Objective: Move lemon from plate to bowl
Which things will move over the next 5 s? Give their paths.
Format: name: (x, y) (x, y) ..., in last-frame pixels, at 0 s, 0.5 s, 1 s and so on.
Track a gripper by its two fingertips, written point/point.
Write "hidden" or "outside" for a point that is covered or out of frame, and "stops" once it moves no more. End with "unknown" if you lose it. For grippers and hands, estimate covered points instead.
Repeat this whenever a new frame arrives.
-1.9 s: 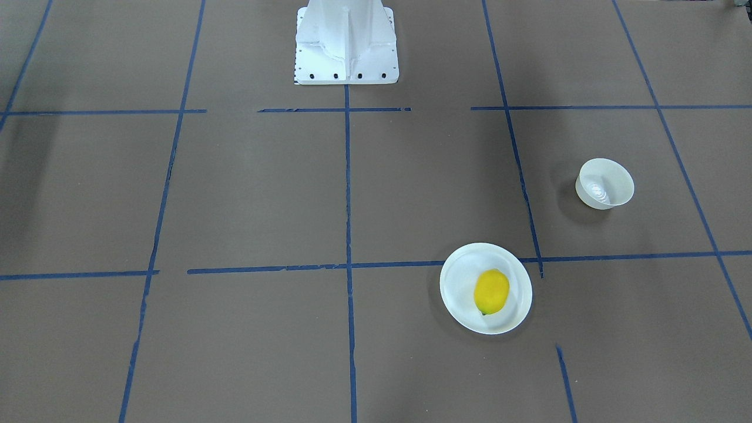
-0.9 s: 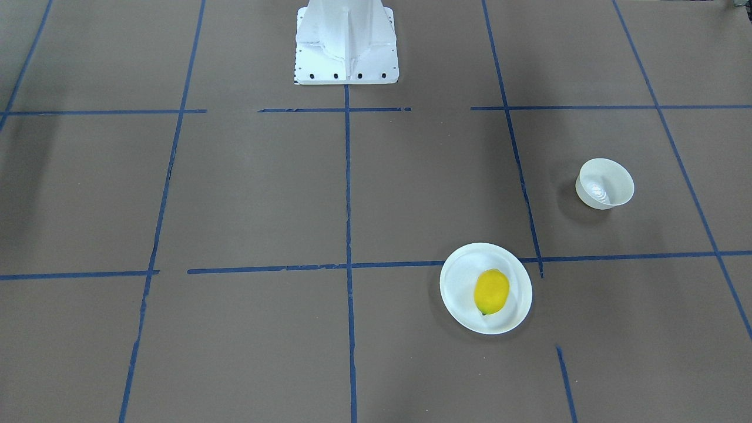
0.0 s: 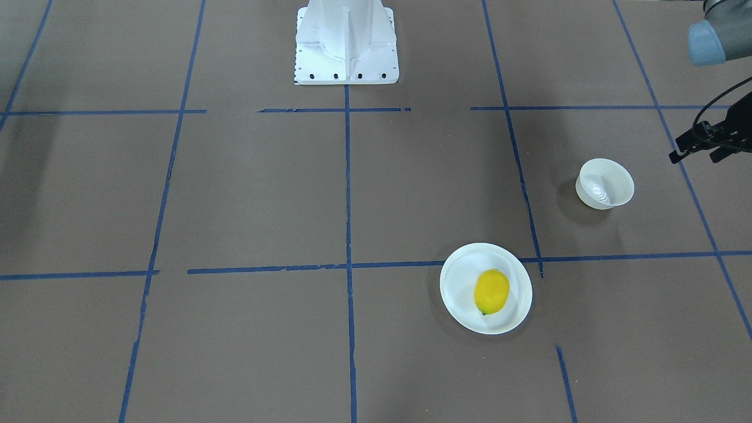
yellow lemon: (491, 291) (491, 291) (491, 291) (491, 291) (491, 291) (491, 291) (491, 291) (514, 270) (559, 226) (604, 183) (614, 174)
robot's left gripper: (709, 161)/(671, 161) (629, 195)/(591, 195) (565, 237)/(524, 235) (529, 272)/(485, 268) (510, 297)/(466, 292) (506, 299)/(462, 294) (502, 298)/(466, 294) (507, 294)/(476, 291) (565, 232)/(535, 229) (618, 176)/(589, 176) (621, 175)/(593, 176)

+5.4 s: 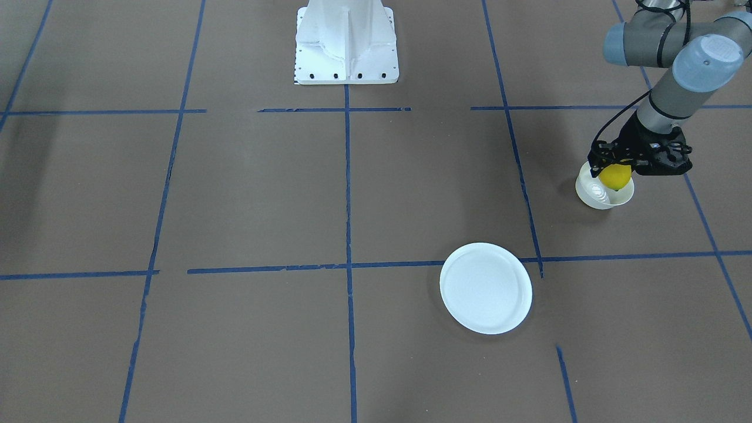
yellow lemon: (615, 175) (611, 173) (603, 170) (599, 176) stops
robot's left gripper: (621, 176)/(593, 176) (622, 176)/(592, 176) (623, 175)/(590, 175) (628, 172)/(588, 172) (669, 159)/(627, 155) outside outside outside stops

